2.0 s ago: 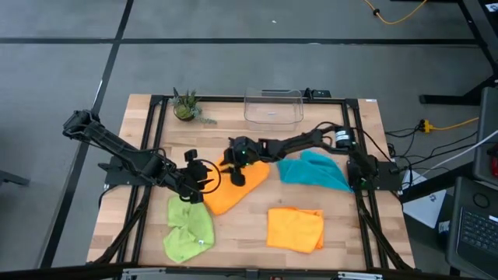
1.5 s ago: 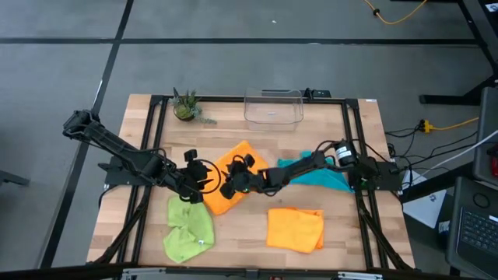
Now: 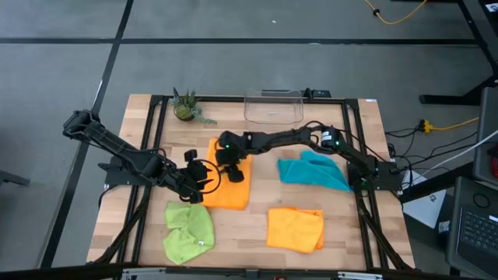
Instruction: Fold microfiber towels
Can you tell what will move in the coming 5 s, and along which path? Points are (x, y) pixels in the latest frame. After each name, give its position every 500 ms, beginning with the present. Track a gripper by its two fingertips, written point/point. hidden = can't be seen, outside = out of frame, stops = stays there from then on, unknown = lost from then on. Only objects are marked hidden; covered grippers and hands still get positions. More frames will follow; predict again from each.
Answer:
robot's left gripper: (212, 172)/(213, 179) (212, 172)/(213, 179) (211, 171)/(212, 178) (211, 168)/(212, 176) (211, 168)/(213, 176) (211, 168)/(213, 176) (211, 168)/(213, 176) (211, 178)/(213, 185) (219, 194)/(219, 203) (218, 197)/(218, 208) (217, 197)/(216, 209)
robot's right gripper: (220, 175)/(218, 168) (224, 176)/(224, 169) (242, 164)/(242, 156) (241, 164)/(244, 158) (222, 169)/(225, 163) (217, 185)/(219, 178) (219, 171)/(221, 164) (237, 184)/(235, 177) (250, 200)/(248, 193) stops

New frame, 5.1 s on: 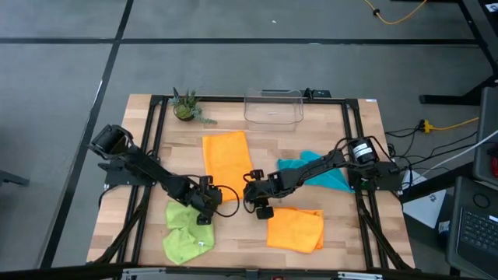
orange microfiber towel: (228, 167) (228, 170) (226, 170) (226, 186) (224, 189) (223, 184) stops
robot's left gripper: (217, 198)/(216, 209) (216, 198)/(216, 206) (217, 204)/(217, 204) (226, 221)/(226, 221) (212, 203)/(212, 203) (206, 184)/(206, 184) (205, 173)/(205, 177) (200, 165)/(200, 173) (183, 158)/(186, 166) (200, 168)/(202, 175) (205, 174)/(206, 182)
robot's right gripper: (251, 201)/(250, 193) (253, 199)/(252, 195) (254, 198)/(254, 197) (259, 210)/(259, 209) (243, 181)/(243, 181) (236, 168)/(236, 168) (237, 164)/(236, 162) (239, 165)/(238, 157) (252, 172)/(253, 164) (234, 190)/(236, 182) (221, 184)/(225, 178)

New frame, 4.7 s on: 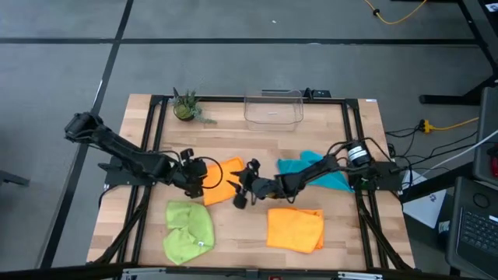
robot's left gripper: (205, 168)/(207, 176) (203, 178)/(204, 185) (211, 190)/(214, 197) (217, 195)/(218, 202) (218, 194)/(219, 201) (220, 189)/(221, 197) (218, 190)/(218, 198) (217, 187)/(217, 199) (218, 193)/(217, 205) stops
robot's right gripper: (226, 181)/(230, 174) (225, 185)/(228, 178) (225, 173)/(225, 166) (231, 177)/(230, 170) (248, 183)/(246, 176) (264, 170)/(264, 161) (256, 187)/(255, 178) (245, 192)/(244, 178) (239, 203)/(237, 189) (242, 205)/(240, 192) (243, 204)/(241, 192)

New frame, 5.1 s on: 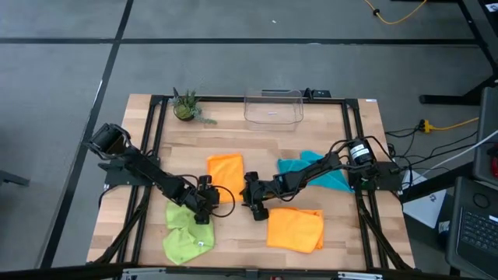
orange microfiber towel: (226, 178) (228, 179) (233, 194) (232, 193) (227, 185) (225, 184) (223, 184) (221, 184) (218, 183) (219, 182) (223, 181)
robot's left gripper: (216, 196)/(216, 205) (216, 199)/(216, 200) (221, 217)/(221, 217) (220, 197)/(220, 197) (217, 187)/(217, 187) (214, 182)/(214, 188) (204, 170)/(205, 178) (180, 151)/(181, 159) (188, 152)/(191, 160) (190, 160)/(193, 167) (206, 171)/(208, 178)
robot's right gripper: (244, 204)/(242, 193) (243, 200)/(243, 199) (249, 216)/(249, 215) (246, 194)/(246, 193) (241, 178)/(241, 178) (236, 175)/(237, 167) (234, 171)/(235, 161) (225, 187)/(224, 178) (218, 186)/(219, 178) (220, 183)/(220, 175) (231, 190)/(229, 181)

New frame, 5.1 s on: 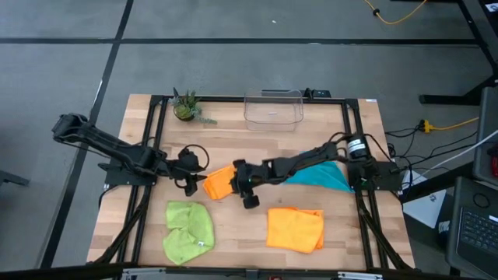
orange microfiber towel: (223, 181) (224, 181) (224, 180) (223, 179) (226, 175) (229, 171) (232, 169) (235, 172) (237, 173) stops
robot's left gripper: (206, 171)/(207, 178) (213, 181)/(214, 188) (229, 198)/(229, 206) (216, 192)/(217, 199) (219, 170)/(218, 177) (216, 172)/(216, 179) (220, 178)/(219, 186) (222, 164)/(222, 171) (232, 180)/(231, 188) (240, 188)/(239, 195) (235, 180)/(233, 188)
robot's right gripper: (232, 195)/(230, 186) (233, 169)/(234, 161) (234, 167)/(234, 158) (237, 182)/(236, 174) (236, 194)/(235, 186) (245, 163)/(247, 155) (250, 169)/(251, 161) (247, 192)/(247, 184) (250, 187)/(251, 179) (249, 186)/(250, 178) (252, 182)/(253, 174)

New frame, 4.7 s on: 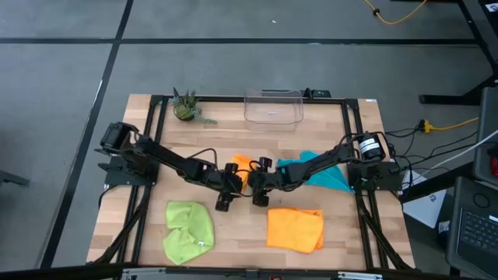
robot's left gripper: (242, 189)/(240, 197) (230, 175)/(229, 183) (233, 180)/(232, 188) (233, 182)/(232, 190) (233, 182)/(232, 190) (233, 182)/(232, 190) (233, 182)/(232, 190) (238, 177)/(237, 185) (240, 175)/(239, 183) (230, 172)/(229, 180) (221, 160)/(220, 168)
robot's right gripper: (249, 185)/(251, 176) (253, 182)/(254, 174) (249, 179)/(250, 171) (248, 173)/(249, 165) (249, 169)/(249, 162) (250, 158)/(250, 158) (251, 153)/(251, 153) (251, 156)/(252, 155) (254, 152)/(255, 145) (267, 157)/(267, 149) (243, 167)/(246, 159)

